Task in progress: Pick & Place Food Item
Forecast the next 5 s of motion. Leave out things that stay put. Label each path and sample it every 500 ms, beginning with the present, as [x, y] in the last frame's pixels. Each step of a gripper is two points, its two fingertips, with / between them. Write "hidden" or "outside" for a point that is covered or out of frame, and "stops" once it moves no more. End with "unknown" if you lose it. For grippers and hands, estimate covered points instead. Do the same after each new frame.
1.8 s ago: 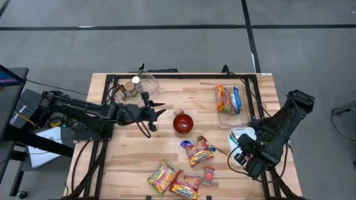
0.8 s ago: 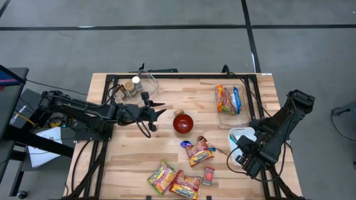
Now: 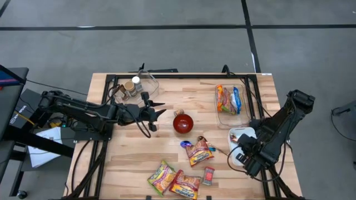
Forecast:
robot's left gripper: [165, 104]/[166, 109] [165, 104]/[166, 109] [168, 114]/[168, 119] [167, 131]/[165, 137] [170, 143]/[168, 149] [157, 161]/[154, 167] [148, 174]/[146, 181] [148, 176]/[147, 186] [151, 177]/[150, 186] [150, 177]/[150, 178] [150, 176]/[150, 176]
robot's right gripper: [244, 144]/[245, 142] [239, 140]/[240, 138] [226, 143]/[226, 141] [222, 138]/[223, 136] [220, 134]/[221, 132] [220, 135]/[221, 132] [220, 135]/[221, 133] stops

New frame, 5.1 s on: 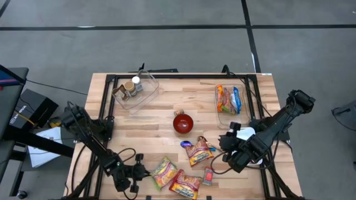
green and yellow noodle packet: [165, 173] [170, 162] [184, 152] [184, 155] [186, 150] [187, 146] [187, 144] [187, 144] [187, 144] [185, 142] [194, 134]
robot's left gripper: [151, 175]/[151, 175] [157, 163]/[157, 163] [171, 151]/[171, 151] [172, 151]/[172, 151] [175, 144]/[175, 144] [176, 142]/[176, 142] [176, 140]/[176, 140] [176, 140]/[176, 140] [177, 139]/[177, 140] [176, 130]/[176, 134] [167, 115]/[170, 121]
robot's right gripper: [218, 138]/[219, 136] [216, 138]/[216, 135] [207, 142]/[207, 139] [197, 146]/[197, 139] [192, 146]/[191, 137] [189, 144]/[189, 135] [189, 145]/[189, 136] [189, 143]/[189, 139] [189, 142]/[189, 142] [189, 142]/[189, 142] [196, 134]/[196, 134]

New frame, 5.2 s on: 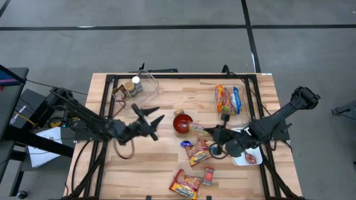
green and yellow noodle packet: [198, 130] [214, 116] [224, 109] [224, 109] [225, 109] [225, 108] [224, 110] [224, 112] stops
robot's right gripper: [204, 128]/[204, 128] [219, 114]/[219, 114] [228, 108]/[228, 108] [232, 107]/[232, 107] [230, 105]/[230, 105] [224, 105]/[224, 105] [222, 109]/[222, 109] [221, 113]/[221, 113] [219, 113]/[220, 113] [216, 112]/[220, 108] [213, 124]/[216, 119]

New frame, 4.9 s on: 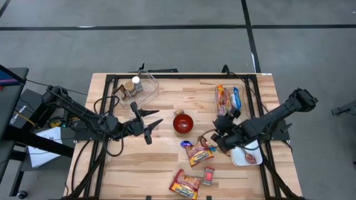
robot's left gripper: [160, 111]/[163, 119] [163, 125]/[164, 133] [162, 128]/[163, 136] [162, 130]/[163, 139] [162, 130]/[163, 141] [162, 131]/[163, 141] [162, 132]/[163, 143] [162, 132]/[163, 143] [162, 132]/[163, 143] [162, 132]/[163, 143] [162, 128]/[163, 138]
robot's right gripper: [213, 121]/[217, 116] [212, 144]/[214, 138] [217, 169]/[215, 161] [214, 177]/[210, 169] [215, 180]/[209, 171] [214, 178]/[206, 172] [212, 180]/[203, 174] [211, 179]/[203, 172] [211, 182]/[203, 175] [209, 183]/[204, 178] [208, 185]/[204, 180]

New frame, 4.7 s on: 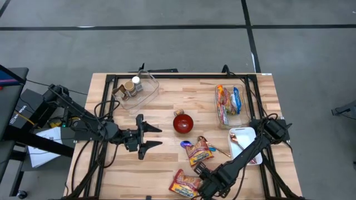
spice tin with red lid: [207, 177] [203, 186] [192, 185] [177, 179] [175, 178] [175, 178] [171, 162] [166, 147] [163, 138] [162, 137] [160, 132]
robot's left gripper: [162, 132]/[163, 143] [162, 127]/[163, 138] [162, 133]/[161, 143] [162, 139]/[165, 150] [155, 150]/[158, 164] [153, 158]/[156, 170] [162, 144]/[166, 155] [163, 132]/[169, 142] [161, 133]/[168, 143] [161, 130]/[166, 136] [160, 126]/[165, 132]
robot's right gripper: [209, 183]/[204, 179] [206, 190]/[201, 184] [199, 190]/[195, 186] [182, 181]/[179, 175] [183, 183]/[178, 177] [183, 177]/[178, 173] [178, 156]/[173, 152] [173, 144]/[169, 140] [170, 137]/[165, 132] [169, 136]/[164, 130] [167, 133]/[160, 125]

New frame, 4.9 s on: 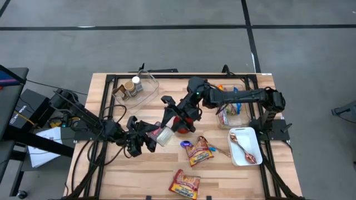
spice tin with red lid: [161, 134] [159, 123] [156, 115] [149, 120] [142, 125] [141, 135] [139, 139] [140, 140] stops
robot's left gripper: [160, 127]/[165, 133] [158, 116]/[163, 122] [157, 105]/[160, 110] [156, 90]/[155, 96] [149, 121]/[142, 123] [149, 136]/[141, 136] [142, 139]/[134, 139] [145, 139]/[135, 140] [140, 135]/[131, 142] [128, 129]/[137, 135] [135, 136]/[145, 139]
robot's right gripper: [167, 134]/[162, 127] [174, 131]/[164, 117] [187, 135]/[174, 122] [196, 145]/[184, 134] [199, 140]/[187, 128] [200, 138]/[189, 127] [202, 139]/[190, 127] [202, 139]/[190, 127] [202, 140]/[190, 128] [204, 138]/[192, 126] [204, 139]/[192, 125]

